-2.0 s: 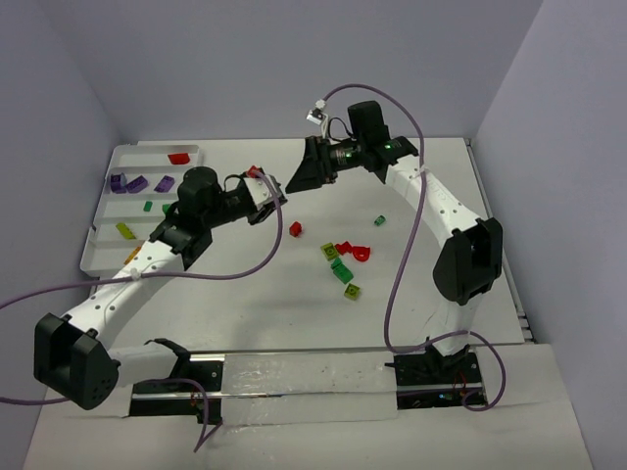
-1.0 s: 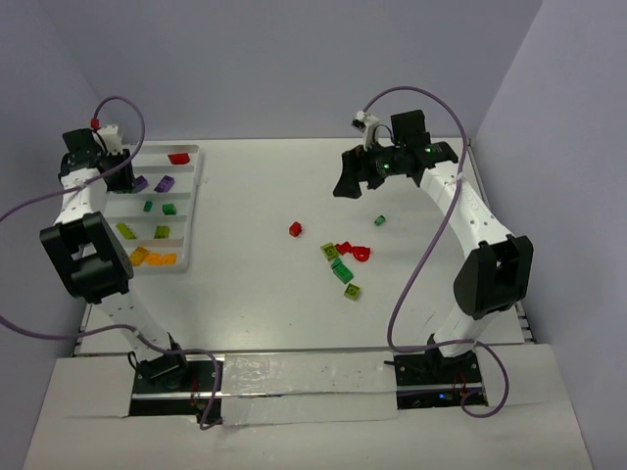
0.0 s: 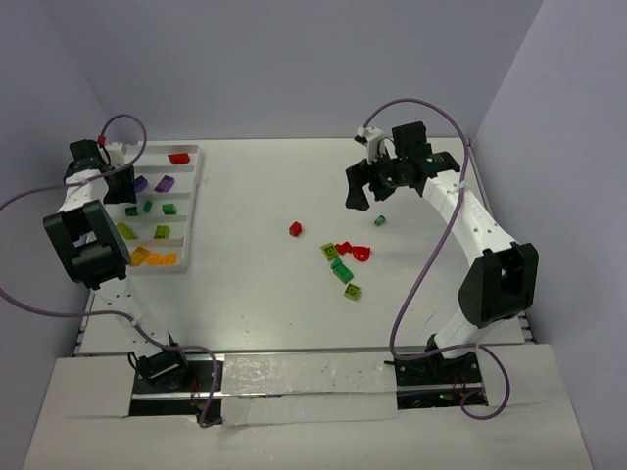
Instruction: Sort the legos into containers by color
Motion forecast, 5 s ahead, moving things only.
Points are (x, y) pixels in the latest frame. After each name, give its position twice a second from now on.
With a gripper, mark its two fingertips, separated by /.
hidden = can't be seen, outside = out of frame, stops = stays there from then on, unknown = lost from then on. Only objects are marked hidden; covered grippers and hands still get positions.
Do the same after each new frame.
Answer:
small red lego brick: (295, 229) (295, 229) (295, 229) (295, 229) (291, 224) (251, 190) (156, 139) (141, 154) (146, 161) (155, 161) (159, 161)
robot's left gripper: (119, 202)/(136, 201) (187, 157)/(202, 167) (299, 216)/(309, 229) (289, 227)/(299, 235) (288, 229)/(292, 232) (260, 198)/(265, 200) (151, 145)/(156, 144) (139, 161)/(144, 161) (133, 156)/(148, 154) (133, 147)/(152, 145) (152, 114)/(172, 116)
robot's right gripper: (347, 204)/(369, 189) (358, 206)/(381, 192) (379, 209)/(404, 199) (377, 208)/(402, 199) (378, 209)/(402, 199) (379, 214)/(403, 203) (376, 215)/(399, 204) (376, 217)/(400, 205) (379, 223)/(404, 211) (386, 220)/(410, 210) (376, 219)/(396, 208)

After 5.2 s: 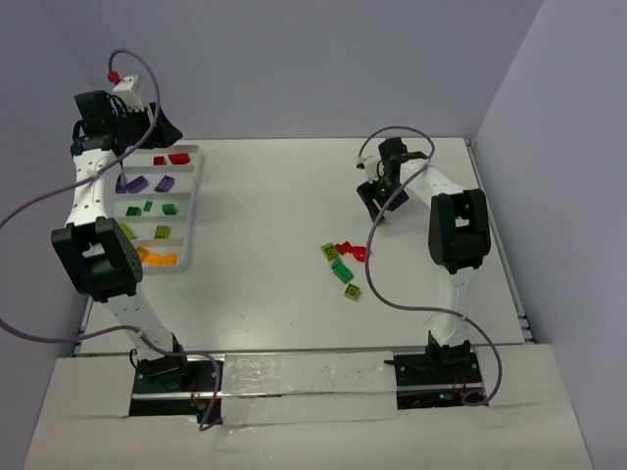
small green lego brick: (379, 220) (379, 220) (379, 220) (379, 220) hidden hidden hidden hidden hidden hidden (280, 189)
robot's left gripper: (162, 133)/(181, 133) (164, 135)/(182, 135) (165, 136)/(183, 136) (167, 141)/(185, 140) (195, 161)/(209, 165) (278, 179)/(287, 202) (295, 168)/(304, 189) (304, 170)/(312, 191) (307, 172)/(311, 183) (308, 176)/(311, 181) (229, 173)/(233, 176)
robot's right gripper: (374, 221)/(391, 210) (377, 228)/(390, 219) (373, 227)/(386, 218) (375, 226)/(383, 219) (341, 191)/(348, 187) (316, 162)/(316, 163) (305, 170)/(303, 172) (304, 173)/(302, 175) (304, 176)/(302, 178) (304, 177)/(300, 180) (312, 145)/(320, 143)

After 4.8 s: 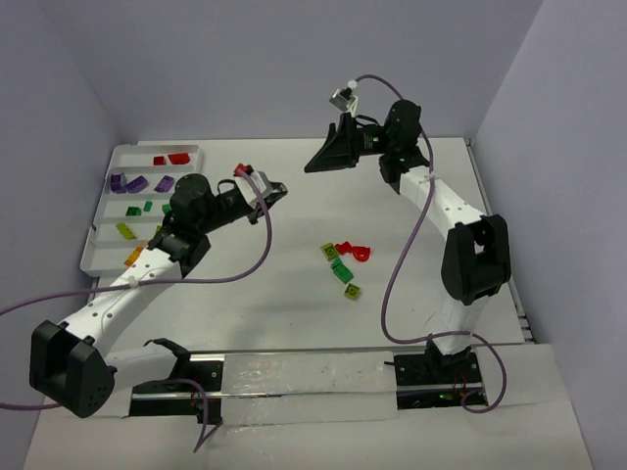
small green lego brick: (280, 189) hidden hidden (151, 201) (161, 207) stops
robot's left gripper: (283, 185)/(286, 190) (157, 174)/(162, 174) (143, 188)/(147, 188) (147, 195)/(151, 195) (146, 197)/(156, 196) (278, 175)/(286, 183) (315, 238)/(323, 250) (323, 242)/(329, 257) (328, 245)/(325, 263) (335, 237)/(327, 256) (334, 247)/(325, 263)
robot's right gripper: (309, 166)/(305, 168) (322, 169)/(341, 161) (339, 203)/(359, 189) (348, 203)/(370, 189) (353, 205)/(375, 190) (374, 217)/(397, 208) (388, 218)/(413, 212) (388, 218)/(413, 212) (388, 218)/(413, 212) (389, 222)/(414, 216) (391, 222)/(417, 216)

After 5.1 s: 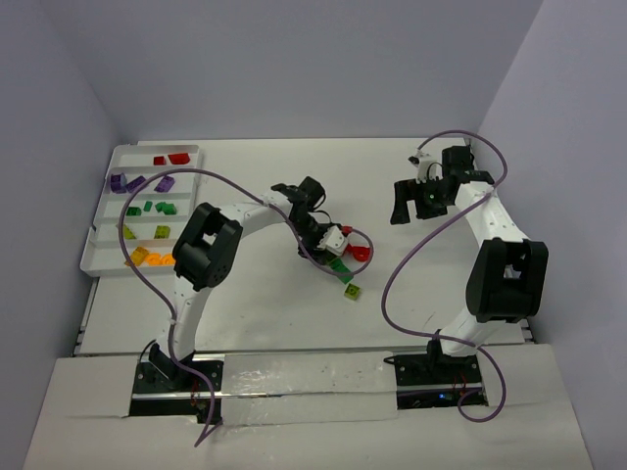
lime green lego brick: (328, 255) (323, 264) (324, 264) (239, 212) (159, 225) (162, 226) (170, 229) (177, 229) stops
robot's left gripper: (332, 251)/(324, 265) (325, 260)/(317, 274) (324, 262)/(321, 270) (239, 211)/(244, 217) (148, 225)/(157, 224) (160, 228)/(169, 226) (169, 230)/(178, 228) (167, 229)/(184, 226) (178, 191)/(195, 191) (173, 195)/(192, 196) (175, 197)/(193, 198)
robot's right gripper: (392, 222)/(418, 216) (392, 221)/(417, 216) (391, 219)/(416, 214) (389, 216)/(413, 211) (383, 216)/(407, 210) (384, 216)/(408, 209) (386, 216)/(410, 209) (387, 229)/(410, 216) (366, 296)/(370, 268) (349, 310)/(358, 285) (350, 300)/(360, 281)

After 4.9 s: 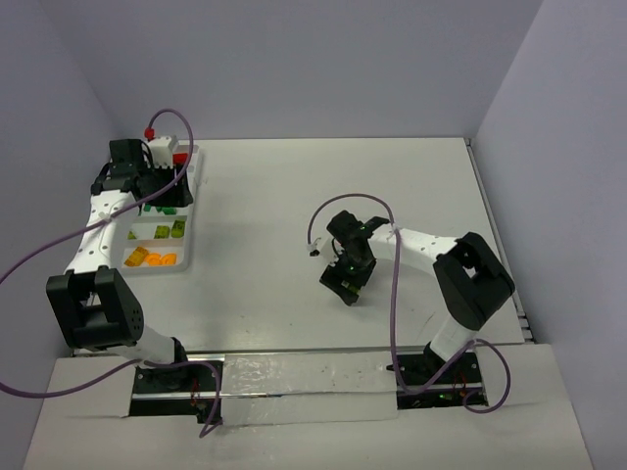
square lime green lego brick: (352, 292) (352, 290) (322, 252) (290, 219) (271, 222) (258, 225) hidden hidden (148, 221) (137, 226) (141, 228)
robot's left gripper: (174, 198)/(192, 199) (181, 197)/(197, 198) (227, 218)/(236, 216) (246, 220)/(248, 215) (251, 223)/(251, 212) (258, 220)/(264, 217) (262, 224)/(266, 223) (208, 211)/(213, 210) (144, 218)/(151, 217) (133, 221)/(140, 220) (132, 223)/(144, 221)
robot's right gripper: (348, 304)/(360, 281) (352, 295)/(358, 285) (325, 254)/(330, 242) (287, 228)/(293, 217) (260, 225)/(265, 212) (256, 235)/(261, 222) (258, 237)/(263, 224) (264, 244)/(277, 214) (292, 260)/(307, 233) (311, 257)/(328, 234) (330, 263)/(348, 242)

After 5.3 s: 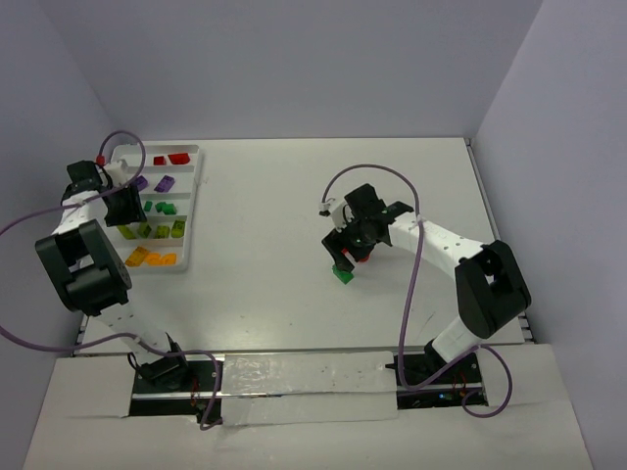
long green lego brick: (343, 273) (343, 273) (339, 270) (314, 253) (287, 240) (280, 241) (227, 226) (142, 204) (136, 205) (147, 205) (150, 205)
robot's left gripper: (131, 221)/(146, 218) (140, 192)/(157, 192) (154, 188)/(170, 188) (235, 202)/(246, 205) (270, 230)/(277, 228) (280, 240)/(283, 239) (205, 195)/(209, 194) (138, 210)/(145, 209) (134, 203)/(141, 202) (137, 204)/(152, 203) (161, 182)/(178, 183)
robot's right gripper: (339, 269)/(355, 251) (342, 280)/(354, 267) (341, 280)/(348, 272) (313, 255)/(319, 245) (286, 249)/(291, 238) (283, 247)/(288, 236) (280, 255)/(294, 225) (285, 251)/(300, 222) (285, 251)/(300, 223) (286, 252)/(301, 223) (305, 229)/(324, 207)

